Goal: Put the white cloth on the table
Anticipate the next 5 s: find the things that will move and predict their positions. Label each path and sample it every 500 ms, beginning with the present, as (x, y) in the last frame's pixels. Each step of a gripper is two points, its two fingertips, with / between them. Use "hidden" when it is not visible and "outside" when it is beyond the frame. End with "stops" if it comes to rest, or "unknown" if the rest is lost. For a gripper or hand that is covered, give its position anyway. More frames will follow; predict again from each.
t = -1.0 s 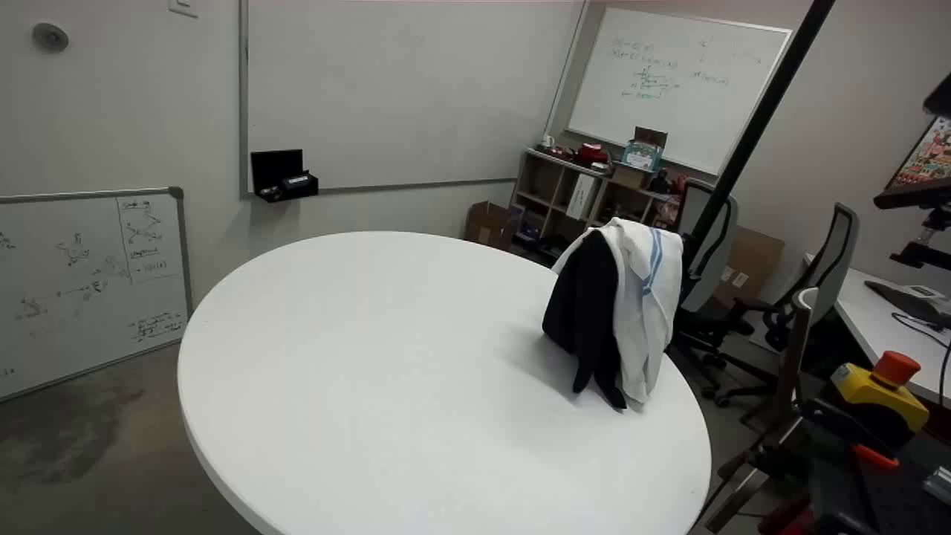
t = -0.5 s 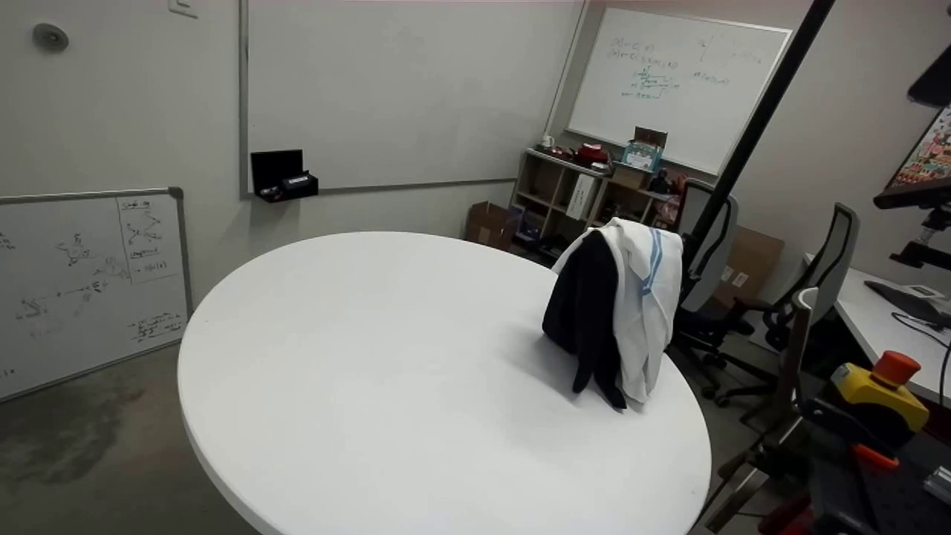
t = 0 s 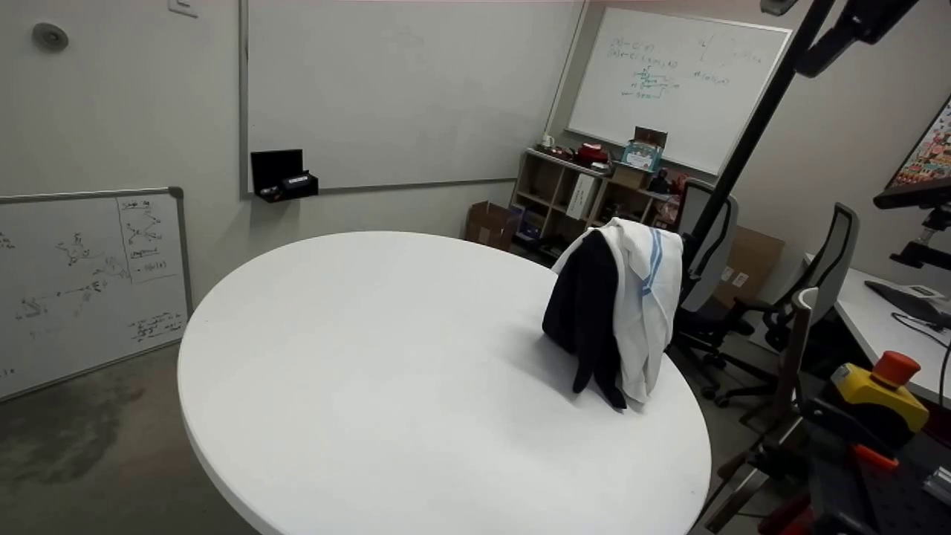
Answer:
white cloth with blue stripes: (636, 297) (636, 297) (636, 297) (636, 297) (636, 297) (636, 297) (636, 297) (636, 297) (636, 295) (633, 273) (612, 179)
black robot gripper: (768, 9)/(804, 71) (696, 64)/(743, 105) (642, 129)/(691, 159) (606, 171)/(653, 192) (588, 208)/(640, 215) (599, 221)/(648, 224) (610, 231)/(652, 231) (621, 239)/(647, 237) (626, 237)/(641, 236) (627, 199)/(639, 199) (648, 85)/(661, 87)

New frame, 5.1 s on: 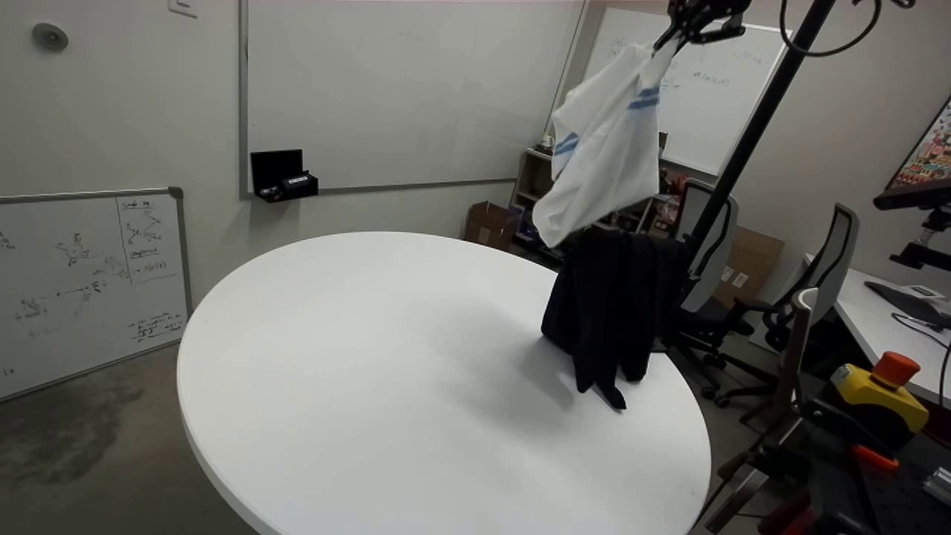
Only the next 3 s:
white cloth with blue stripes: (605, 146) (628, 90) (594, 186) (586, 310) (570, 370) (518, 451) (514, 456)
black robot gripper: (657, 48)/(670, 51) outside (645, 30)/(657, 27) (635, 158)/(645, 152) (610, 233)/(624, 230) (595, 232)/(635, 253) (590, 205)/(645, 239)

